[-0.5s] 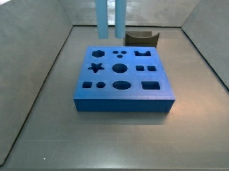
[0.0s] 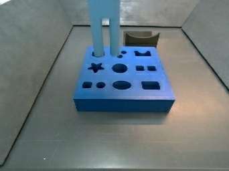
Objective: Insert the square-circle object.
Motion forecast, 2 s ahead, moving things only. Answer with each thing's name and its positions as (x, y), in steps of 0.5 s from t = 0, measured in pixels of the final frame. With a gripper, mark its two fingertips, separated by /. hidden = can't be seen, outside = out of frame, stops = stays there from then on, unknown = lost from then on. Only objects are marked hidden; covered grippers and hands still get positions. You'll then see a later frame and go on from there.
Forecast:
light blue square-circle peg: (104, 14) (104, 37) (98, 48) (88, 52) (90, 63)
robot gripper: outside (87, 28)/(121, 27) (82, 41)/(114, 40) (71, 45)/(104, 44) (73, 56)/(105, 55)

